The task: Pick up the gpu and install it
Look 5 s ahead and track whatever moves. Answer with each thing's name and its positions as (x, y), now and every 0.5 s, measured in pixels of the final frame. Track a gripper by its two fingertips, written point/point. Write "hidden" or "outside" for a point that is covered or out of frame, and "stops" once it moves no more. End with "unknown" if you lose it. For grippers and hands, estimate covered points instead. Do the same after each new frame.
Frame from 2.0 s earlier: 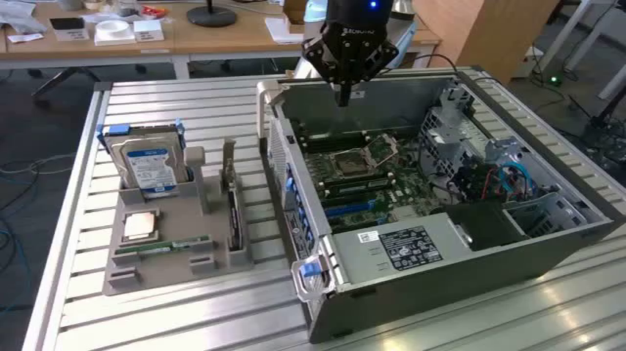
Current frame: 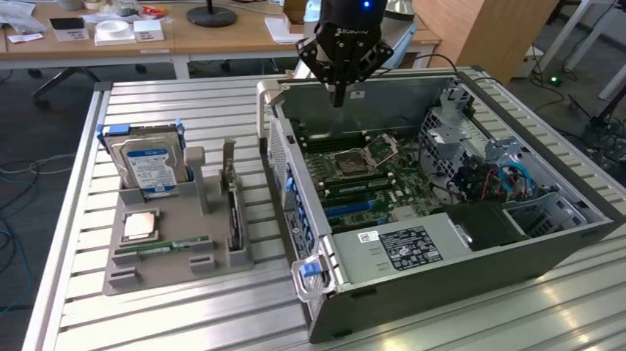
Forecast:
gripper: (335, 104)/(334, 104) (332, 104)/(331, 104) (327, 104)/(327, 104) (322, 105)/(322, 105) (315, 105)/(315, 105) (307, 106)/(307, 106) (300, 106)/(299, 106) (291, 107)/(291, 107) (282, 107)/(281, 108) (273, 108)/(272, 108) (264, 108)/(264, 108)

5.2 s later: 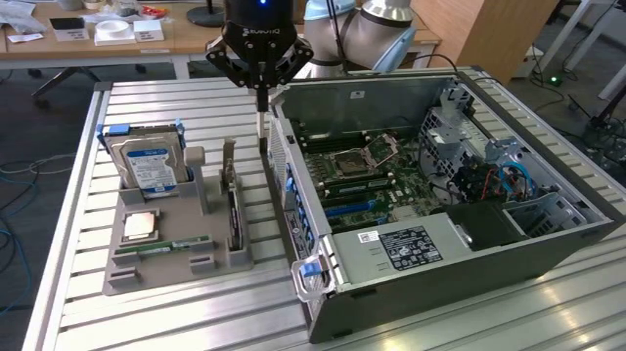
gripper: (261, 108)/(260, 108) (254, 109)/(254, 109) (249, 109)/(249, 109) (242, 109)/(242, 109) (233, 110)/(233, 110) (228, 110)/(227, 110) (227, 110)/(227, 110) (226, 110)/(226, 110) (223, 110)/(223, 110) (217, 111)/(217, 111) (217, 111)/(217, 111)

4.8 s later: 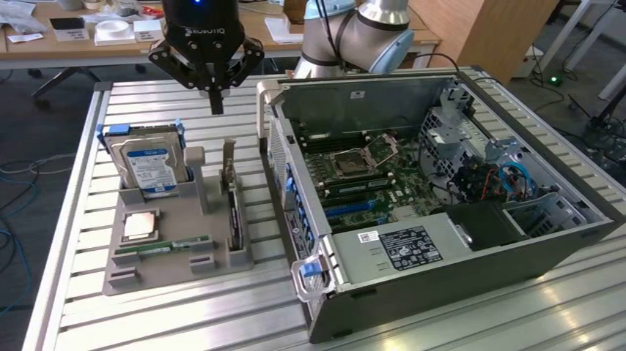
gripper: (217, 111)/(217, 111) (217, 111)/(217, 111) (217, 111)/(217, 111) (218, 115)/(217, 115) (218, 119)/(218, 119) (219, 124)/(218, 124) (218, 128)/(218, 128) (216, 131)/(215, 131) (213, 133)/(213, 133) stops

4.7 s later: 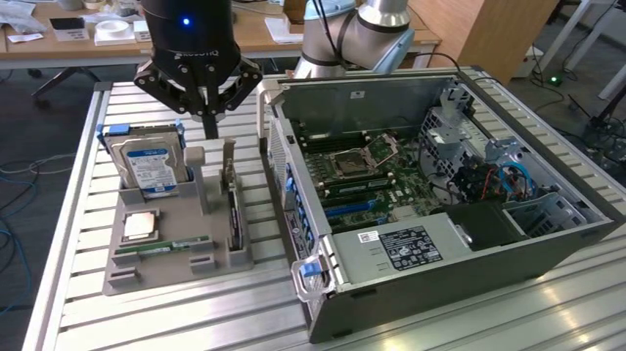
gripper: (212, 135)/(212, 135) (212, 135)/(212, 135) (212, 135)/(212, 135) (216, 135)/(208, 136) (224, 134)/(200, 136) (227, 134)/(196, 136) (228, 136)/(196, 138) (228, 141)/(197, 143) (229, 146)/(198, 148) (229, 151)/(199, 153) (230, 154)/(200, 157)

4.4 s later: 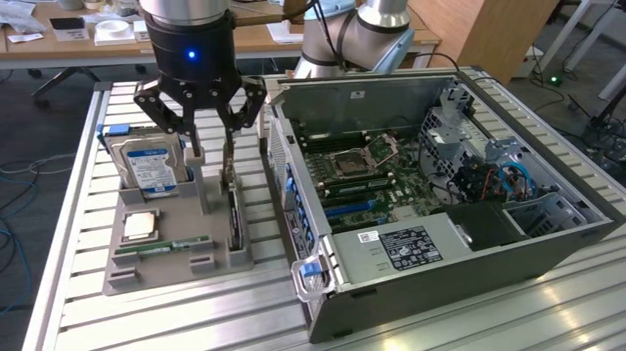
gripper: (229, 150)/(199, 152) (229, 154)/(200, 156) (230, 157)/(200, 159) (230, 160)/(201, 162) (230, 162)/(202, 164) (231, 164)/(202, 166) (231, 166)/(202, 168) (231, 168)/(203, 170) stops

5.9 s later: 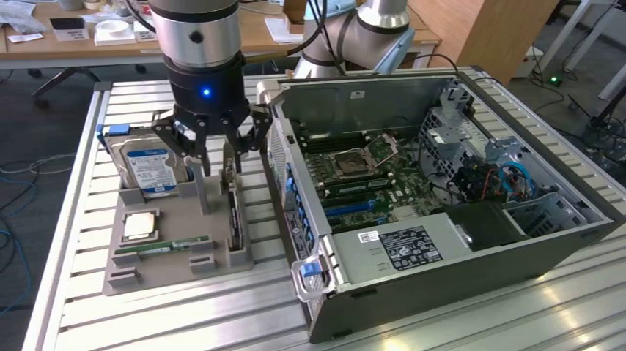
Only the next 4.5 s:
gripper: (237, 169)/(209, 172) (237, 172)/(209, 174) (237, 176)/(210, 179) (238, 180)/(211, 183) (238, 184)/(212, 187) (239, 187)/(213, 189) (240, 188)/(214, 191) stops

